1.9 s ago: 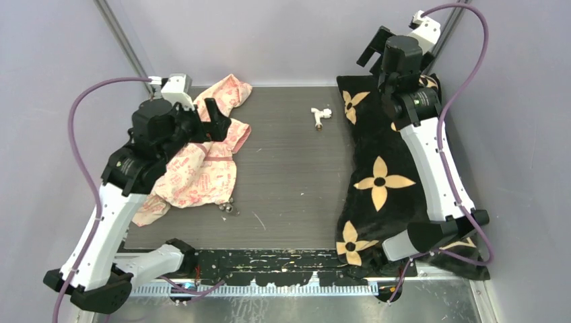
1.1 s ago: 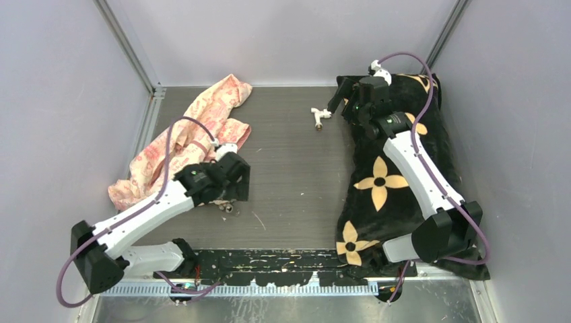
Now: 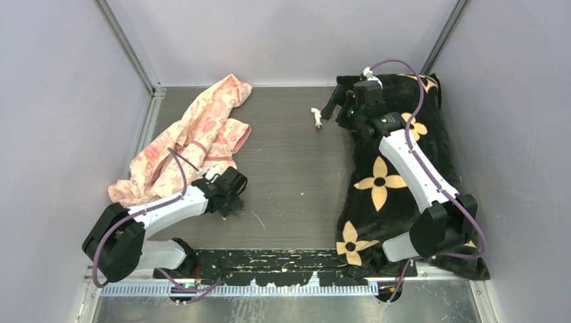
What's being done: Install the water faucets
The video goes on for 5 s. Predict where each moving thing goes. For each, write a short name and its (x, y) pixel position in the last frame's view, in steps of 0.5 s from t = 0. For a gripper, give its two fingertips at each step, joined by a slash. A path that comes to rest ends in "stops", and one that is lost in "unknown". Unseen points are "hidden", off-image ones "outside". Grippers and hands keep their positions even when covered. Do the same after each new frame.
white plastic faucet: (320, 116) (320, 116) (320, 116) (320, 116) (320, 116) (320, 116) (320, 120) (310, 160) (301, 167) stops
metal tee pipe fitting: (235, 208) (263, 195) (261, 174) stops
robot's left gripper: (233, 209)/(238, 206) (260, 195)/(266, 196) (257, 176)/(268, 177) (240, 147)/(262, 149) (219, 169)/(244, 167) (218, 170)/(243, 166) (220, 171)/(244, 168) (223, 171)/(248, 167) (227, 170)/(252, 170) (230, 173)/(255, 173) (233, 174)/(257, 175)
robot's right gripper: (323, 113)/(346, 123) (326, 125)/(349, 135) (327, 126)/(350, 134) (316, 120)/(333, 126) (308, 124)/(324, 128) (312, 123)/(328, 126) (317, 125)/(321, 125) (293, 163)/(306, 171) (294, 142)/(314, 145) (301, 173)/(320, 169) (302, 176)/(312, 174)

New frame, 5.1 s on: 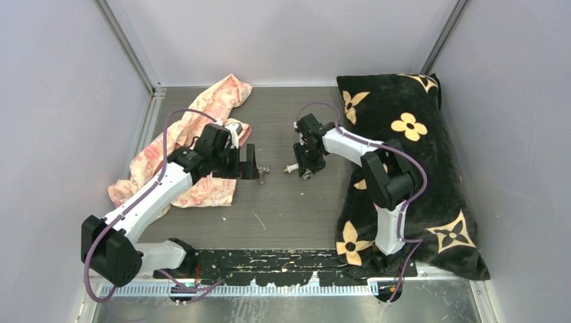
white plastic faucet: (301, 168) (300, 167) (296, 161) (290, 164) (292, 169) (294, 170) (289, 160) (292, 159) (290, 155) stops
robot's left gripper: (234, 174)/(258, 175) (237, 170)/(261, 173) (249, 169)/(267, 177) (264, 165)/(279, 183) (270, 163)/(281, 176) (281, 171)/(285, 175) (275, 162)/(279, 164) (281, 167)/(282, 163) stops
robot's right gripper: (302, 176)/(311, 174) (301, 176)/(311, 174) (298, 170)/(308, 168) (289, 174)/(298, 174) (291, 178)/(300, 178) (294, 180)/(303, 180) (292, 171)/(306, 169) (305, 164)/(316, 149) (299, 163)/(310, 141) (284, 172)/(289, 150) (282, 161)/(284, 152)

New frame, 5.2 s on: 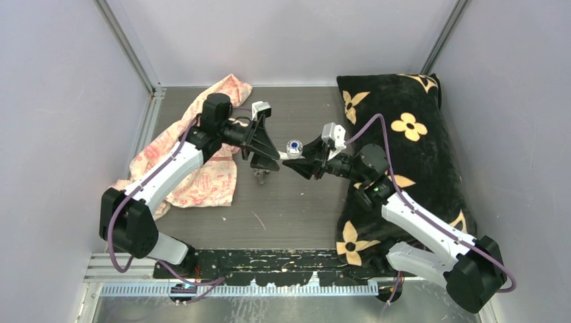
white plastic faucet: (292, 153) (294, 152) (289, 159) (285, 161) (285, 160) (286, 159) (287, 158) (287, 158) (287, 159) (291, 157) (304, 150)
robot's left gripper: (279, 167)/(280, 156) (260, 145)/(268, 145) (270, 141)/(278, 147) (286, 147)/(291, 152) (290, 151)/(292, 153) (291, 150)/(292, 152) (293, 148)/(294, 150) (294, 148)/(295, 149) (294, 149)/(295, 150) (294, 149)/(295, 150) (253, 135)/(273, 135)
robot's right gripper: (283, 160)/(286, 152) (290, 160)/(294, 155) (286, 168)/(287, 165) (281, 171)/(281, 167) (281, 171)/(282, 168) (282, 169)/(286, 162) (281, 166)/(284, 159) (281, 171)/(282, 167) (280, 170)/(281, 166) (280, 170)/(281, 167) (300, 156)/(305, 155)

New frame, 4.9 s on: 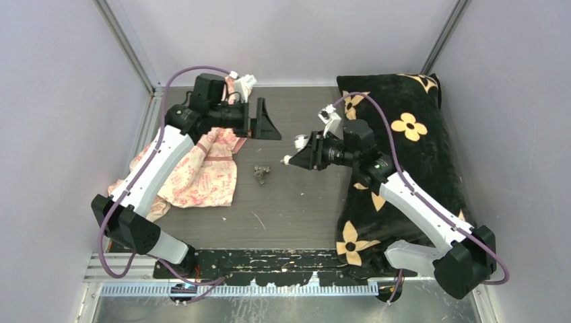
white plastic faucet: (299, 152) (335, 141) (336, 142) (335, 143) (318, 145) (293, 145) (286, 149) (282, 155) (275, 163) (270, 161) (266, 162)
metal tee pipe fitting: (261, 174) (261, 174) (261, 174) (263, 172) (262, 162) (261, 144) (255, 139) (247, 136) (249, 136) (248, 138) (247, 141)
robot's left gripper: (265, 135)/(282, 136) (240, 170)/(266, 173) (250, 180)/(268, 180) (259, 175)/(266, 175) (257, 162)/(263, 164) (256, 147)/(261, 150) (255, 143)/(259, 147) (247, 138)/(251, 142) (249, 139)/(253, 144) (248, 142)/(252, 147) (247, 143)/(251, 149)
robot's right gripper: (290, 160)/(295, 159) (330, 146)/(336, 148) (326, 149)/(333, 151) (325, 151)/(331, 152) (308, 162)/(314, 160) (287, 150)/(293, 144) (283, 149)/(289, 141) (281, 152)/(286, 144) (273, 160)/(276, 151) (266, 156)/(268, 148) (264, 155)/(266, 148)

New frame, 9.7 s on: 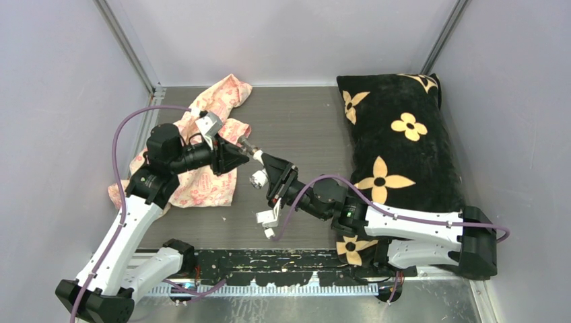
white plastic faucet: (260, 170) (259, 167) (260, 161) (264, 153) (270, 141) (272, 135) (271, 131) (269, 132) (269, 137) (267, 126) (270, 129)
metal tee pipe fitting: (246, 146) (244, 144) (244, 143) (244, 140) (243, 135) (243, 133) (243, 130) (242, 128) (242, 131) (238, 122) (241, 121)
robot's left gripper: (245, 152)/(249, 157) (243, 151)/(247, 156) (243, 148)/(247, 152) (246, 145)/(249, 150) (243, 139)/(247, 143) (243, 138)/(248, 141) (241, 133)/(247, 136) (240, 133)/(245, 136) (239, 135)/(245, 138) (235, 127)/(241, 128) (235, 131)/(241, 133)
robot's right gripper: (262, 159)/(261, 155) (259, 158)/(260, 152) (258, 155)/(263, 147) (258, 153)/(265, 146) (259, 142)/(266, 138) (262, 137)/(266, 138) (261, 129)/(264, 134) (261, 128)/(261, 136) (261, 122)/(263, 143) (267, 130)/(273, 152) (296, 136)/(307, 127)

